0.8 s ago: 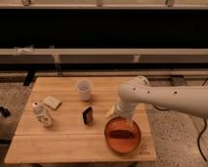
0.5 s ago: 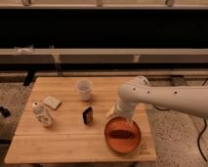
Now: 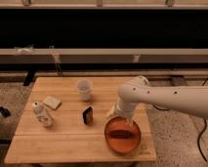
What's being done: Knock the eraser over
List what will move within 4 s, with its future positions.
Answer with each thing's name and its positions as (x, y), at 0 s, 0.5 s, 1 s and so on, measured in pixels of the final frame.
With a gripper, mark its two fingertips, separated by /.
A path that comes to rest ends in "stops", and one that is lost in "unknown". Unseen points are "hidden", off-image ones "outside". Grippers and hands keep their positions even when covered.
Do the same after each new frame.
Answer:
black eraser with printed label: (88, 116) (88, 116) (88, 116) (88, 116) (88, 116) (88, 116) (87, 115) (83, 112) (81, 110)
robot's right gripper: (107, 118)/(130, 123) (107, 118)/(130, 123) (107, 118)/(130, 123) (106, 119)/(129, 123) (98, 123)/(121, 124) (92, 123)/(115, 122) (89, 117)/(111, 116) (88, 113)/(110, 112) (88, 112)/(109, 112)

